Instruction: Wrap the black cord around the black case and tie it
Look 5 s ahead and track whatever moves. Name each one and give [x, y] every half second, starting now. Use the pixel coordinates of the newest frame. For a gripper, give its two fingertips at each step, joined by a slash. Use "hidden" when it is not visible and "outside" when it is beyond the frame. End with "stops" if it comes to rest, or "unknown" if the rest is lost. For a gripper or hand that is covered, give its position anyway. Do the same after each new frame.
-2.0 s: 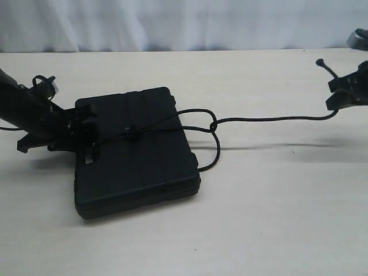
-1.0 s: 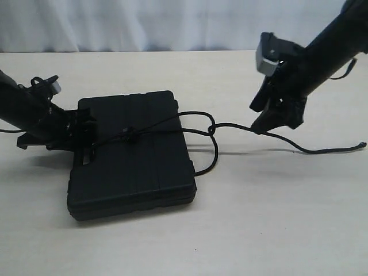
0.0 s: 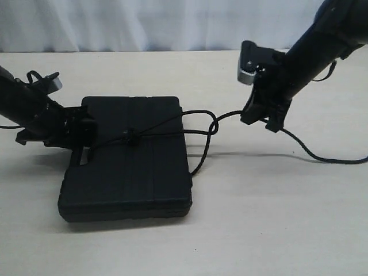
black plastic case: [127, 159] [144, 128] [149, 139] [153, 142] [171, 141] [179, 141] stops
black cord: [211, 132] [233, 117] [235, 130] [242, 135] [256, 129] [262, 122] stops
robot's left gripper: [84, 147]/[92, 144] [87, 123]/[96, 120] [92, 134]/[101, 130] [96, 138]/[105, 134] [78, 122]/[96, 116] [90, 101]/[104, 96] [61, 108]/[61, 108] [69, 133]/[70, 133] outside outside outside
robot's right gripper: [242, 121]/[242, 119] [312, 108]/[313, 107] [319, 123]/[321, 123] [328, 141]/[330, 142] [333, 131]/[336, 132] [312, 128]/[324, 134] [360, 117]/[364, 117] [337, 122]/[340, 122] [349, 97]/[352, 96] [353, 129]/[356, 127] [353, 129]/[356, 127]

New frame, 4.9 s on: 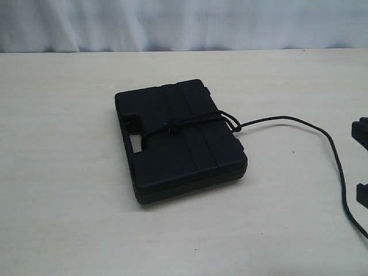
robot's right gripper: [353, 129]/[356, 127] outside outside outside outside outside outside stops

